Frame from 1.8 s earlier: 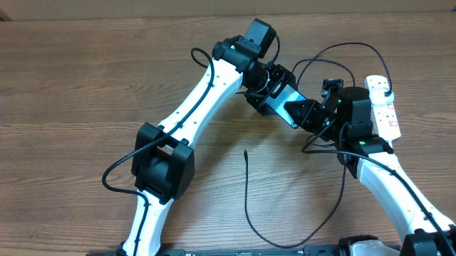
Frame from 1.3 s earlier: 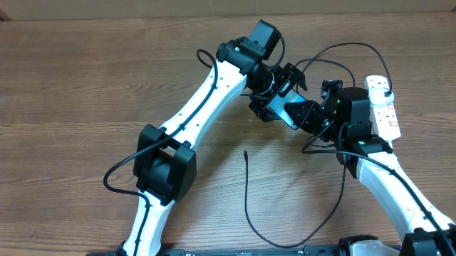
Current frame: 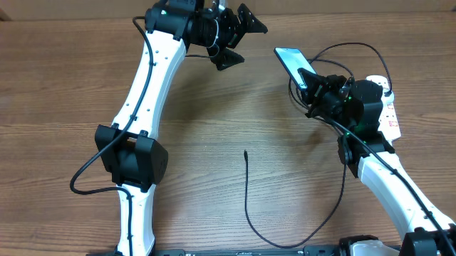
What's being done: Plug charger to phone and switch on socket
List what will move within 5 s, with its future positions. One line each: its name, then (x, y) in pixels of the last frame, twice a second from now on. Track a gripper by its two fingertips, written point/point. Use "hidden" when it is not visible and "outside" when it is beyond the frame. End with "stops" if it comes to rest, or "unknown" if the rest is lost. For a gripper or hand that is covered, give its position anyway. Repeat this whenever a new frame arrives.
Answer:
Galaxy smartphone: (295, 68) (292, 61) (291, 57) (288, 59) stops
robot's left gripper: (243, 58)/(265, 30) (257, 62)/(280, 33) (265, 61)/(289, 32) (266, 58)/(286, 34) (268, 55)/(283, 37) (270, 55)/(283, 38) (275, 57)/(288, 41) (277, 56)/(287, 43) (279, 51)/(286, 42) (282, 48)/(285, 44) (283, 47)/(283, 47)
robot's right gripper: (299, 73)/(299, 73) (294, 66)/(294, 66) (291, 60)/(291, 60) (288, 62)/(288, 62) (287, 63)/(287, 63) (283, 64)/(283, 64) (284, 64)/(284, 64) (284, 64)/(284, 64) (284, 64)/(284, 64) (284, 64)/(284, 64) (287, 60)/(283, 65)

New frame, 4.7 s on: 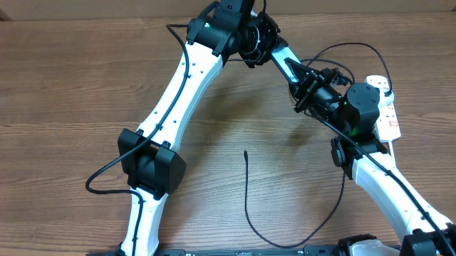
Galaxy smartphone: (285, 62) (286, 62) (286, 61) (239, 44) (208, 48) (204, 50) stops
robot's left gripper: (282, 48)/(285, 44) (283, 47)/(283, 47) (281, 46)/(282, 46) (232, 25)/(232, 25) (216, 32)/(216, 32) stops
robot's right gripper: (284, 63)/(284, 64) (287, 60)/(283, 66) (295, 46)/(275, 78) (294, 49)/(275, 81) (277, 63)/(279, 84) (264, 84)/(287, 98) (260, 122)/(292, 128) (237, 153)/(271, 150) (236, 157)/(267, 155) (238, 158)/(264, 156) (240, 160)/(262, 159)

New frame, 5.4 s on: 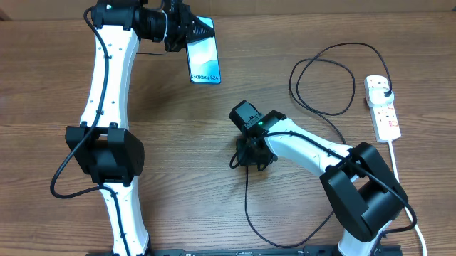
Galaxy smartphone: (203, 50) (203, 50) (203, 50) (203, 50) (203, 50) (203, 50) (195, 44) (182, 37) (172, 29) (169, 22) (168, 15)
black charger cable plug: hidden hidden hidden hidden hidden hidden hidden (203, 128) (196, 108) (187, 83) (181, 64)
robot's left gripper: (212, 33)/(213, 33) (212, 33)/(213, 33) (212, 33)/(213, 33) (212, 33)/(213, 33) (212, 33)/(213, 33) (212, 33)/(213, 33) (209, 25)/(209, 25) (187, 17)/(187, 17) (184, 3)/(184, 3) outside outside
robot's right gripper: (246, 160)/(256, 160) (246, 161)/(254, 161) (245, 163)/(251, 163) (247, 163)/(250, 163) (248, 163)/(249, 163) (249, 163)/(249, 163) (243, 156)/(244, 156) (223, 143)/(223, 143) (192, 118)/(192, 118) (187, 88)/(187, 88) (183, 75)/(183, 75)

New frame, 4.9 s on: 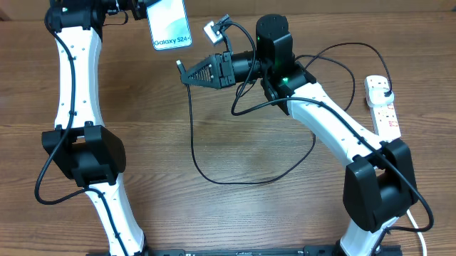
Galaxy smartphone: (168, 16) (169, 12) (170, 11) (173, 12) (176, 12) (176, 12) (176, 13) (176, 14) (176, 14) (178, 15) (180, 16)
black charger cable plug: (181, 68) (180, 54) (180, 52) (180, 52) (180, 51) (182, 52) (182, 52) (183, 52) (184, 52) stops
robot's right gripper: (184, 78)/(184, 78) (182, 64)/(182, 64) (182, 63)/(182, 63) (182, 63)/(182, 63) (182, 63)/(182, 63) (184, 62)/(184, 62) (184, 62)/(184, 62) (186, 62)/(186, 62) stops

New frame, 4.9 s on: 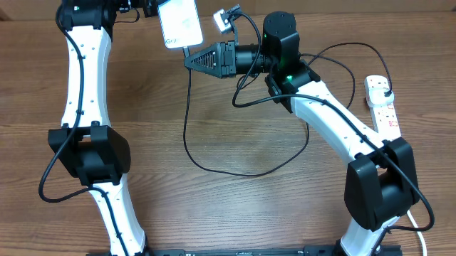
Galaxy smartphone: (180, 15) (183, 18) (175, 17) (192, 32) (223, 65) (235, 90) (248, 102) (251, 108) (249, 115) stops
black charger cable plug: (187, 53) (187, 55) (180, 55) (196, 71) (225, 101) (238, 122) (254, 131) (257, 135) (255, 140) (253, 140) (251, 141)
robot's left gripper: outside outside outside (199, 4)/(199, 4) (239, 49)/(239, 49) (240, 79)/(240, 78) (253, 89)/(254, 89) (254, 91)/(254, 91) (250, 100)/(250, 100) stops
robot's right gripper: (188, 61)/(188, 61) (186, 54)/(194, 57) (217, 53)/(229, 66) (255, 75)/(275, 92) (288, 79)/(308, 99) (289, 82)/(309, 100) stops

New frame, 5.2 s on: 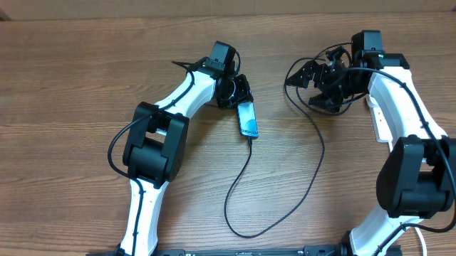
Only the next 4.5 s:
robot's left gripper: (247, 102)/(252, 99) (244, 104)/(255, 99) (242, 105)/(260, 95) (231, 106)/(255, 92) (202, 110)/(229, 103) (154, 79)/(196, 80) stops
robot's right gripper: (289, 84)/(309, 101) (289, 84)/(309, 101) (289, 84)/(309, 102) (289, 84)/(309, 102) (289, 84)/(309, 102) (289, 81)/(309, 99) (289, 84)/(310, 102) (335, 63)/(357, 85) (419, 62)/(439, 90) (418, 84)/(444, 107)

